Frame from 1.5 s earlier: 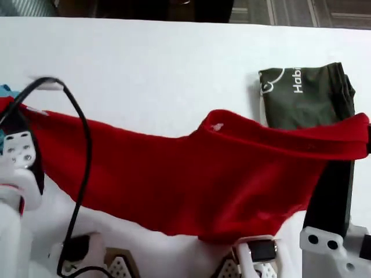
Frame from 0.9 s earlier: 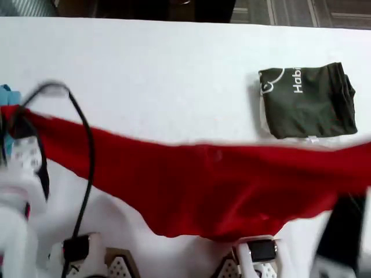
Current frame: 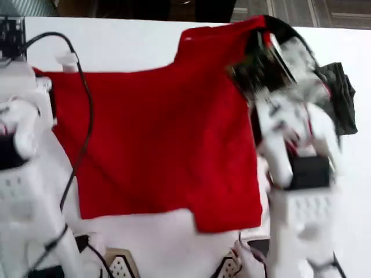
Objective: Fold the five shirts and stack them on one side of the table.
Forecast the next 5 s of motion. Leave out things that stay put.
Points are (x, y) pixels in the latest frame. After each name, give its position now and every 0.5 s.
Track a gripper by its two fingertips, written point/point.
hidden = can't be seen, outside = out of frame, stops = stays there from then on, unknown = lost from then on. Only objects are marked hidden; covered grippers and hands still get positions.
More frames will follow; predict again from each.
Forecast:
red shirt: (165, 136) (165, 138) (165, 141) (165, 143) (166, 149) (169, 161) (171, 167) (171, 169) stops
left gripper: (38, 76)/(35, 77) (52, 83)/(49, 84) (66, 91)/(62, 92) (73, 97)/(69, 98) (69, 113)/(66, 114) (73, 149)/(69, 148) (80, 177)/(76, 176) (80, 187)/(76, 186) (85, 189)/(75, 187) (96, 179)/(72, 178) (82, 158)/(70, 158)
right gripper: (259, 28)/(264, 26) (242, 46)/(247, 44) (225, 63)/(229, 62) (219, 76)/(223, 75) (228, 87)/(232, 86) (239, 124)/(243, 122) (248, 173)/(252, 170) (249, 193)/(253, 190) (248, 200)/(253, 196) (246, 200)/(256, 195) (232, 161)/(245, 154)

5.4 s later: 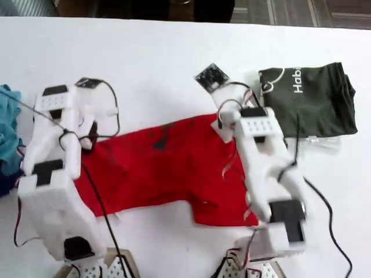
red shirt: (170, 170) (166, 161) (163, 156) (162, 153) (162, 154) (162, 156) stops
left gripper: (89, 154)/(74, 155) (86, 134)/(78, 133) (84, 123)/(74, 124) (89, 140)/(78, 139) (97, 169)/(84, 164) (96, 174)/(84, 170) stops
right gripper: (224, 130)/(237, 124) (227, 123)/(232, 121) (227, 112)/(235, 109) (218, 138)/(228, 133) (207, 181)/(218, 172) (206, 191)/(215, 182) (201, 210)/(207, 199) (198, 212)/(203, 200) (196, 209)/(202, 197) (198, 210)/(203, 199) (200, 215)/(206, 204)

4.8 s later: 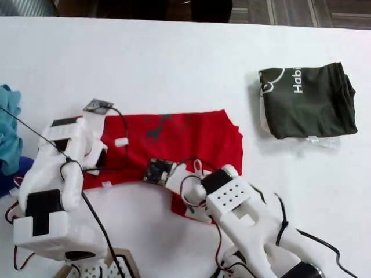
red shirt: (162, 157) (162, 157) (162, 157) (162, 157) (161, 157) (161, 158) (156, 152) (152, 147) stops
right gripper: (200, 214)/(206, 203) (201, 216)/(206, 207) (202, 219)/(206, 211) (203, 221)/(206, 215) (201, 213)/(205, 207) (200, 204)/(203, 199) (197, 164)/(200, 159) (199, 129)/(202, 124) (208, 122)/(214, 115) (185, 135)/(192, 126) (177, 139)/(184, 130)

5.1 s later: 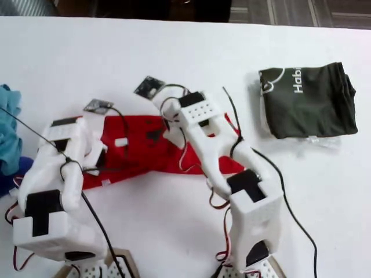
red shirt: (152, 148) (152, 148) (152, 148) (152, 148) (152, 148) (152, 148) (152, 148) (129, 149) (146, 146) (170, 145) (173, 145)
left gripper: (96, 174)/(84, 170) (96, 174)/(84, 170) (95, 173)/(83, 169) (92, 167)/(77, 165) (89, 161)/(70, 161) (86, 156)/(67, 158) (83, 158)/(74, 158) (50, 153)/(46, 154) (111, 127)/(107, 127) (172, 132)/(168, 130) (183, 132)/(178, 130)
right gripper: (176, 139)/(183, 131) (203, 136)/(211, 130) (228, 138)/(236, 132) (245, 156)/(253, 150) (261, 174)/(270, 168) (274, 191)/(283, 185) (275, 202)/(285, 197) (272, 207)/(281, 204) stops

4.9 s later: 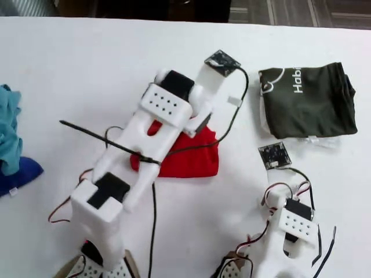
left gripper: (191, 136)/(186, 133) (153, 117)/(146, 115) (105, 113)/(96, 112) (34, 161)/(27, 162) (47, 182)/(39, 184) (60, 204)/(51, 206) (63, 209)/(53, 211) stops
right gripper: (272, 207)/(281, 204) (273, 206)/(282, 203) (264, 196)/(273, 193) (222, 158)/(231, 152) (206, 160)/(214, 151) (189, 161)/(196, 150) (172, 172)/(177, 164) (173, 175)/(176, 169) (186, 172)/(189, 166) (197, 165)/(201, 158) (174, 162)/(179, 153)

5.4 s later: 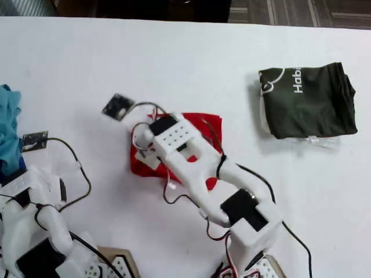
red shirt: (176, 149) (180, 148) (184, 148) (184, 148) (184, 148) (184, 148) (183, 149) (180, 148) (174, 146) stops
left gripper: (63, 207)/(54, 210) (63, 207)/(54, 210) (63, 207)/(53, 210) (62, 206)/(53, 209) (79, 174)/(69, 174) (128, 138)/(117, 136) (144, 133)/(134, 131) (140, 135)/(134, 133) (129, 134)/(125, 133) (129, 145)/(122, 143) (132, 159)/(122, 155)
right gripper: (151, 162)/(157, 154) (166, 163)/(171, 155) (163, 166)/(169, 159) (153, 182)/(159, 174) (188, 166)/(195, 160) (206, 140)/(221, 134) (212, 130)/(225, 125) (219, 123)/(226, 120) (215, 115)/(227, 112) (212, 114)/(224, 111) (210, 115)/(221, 112)

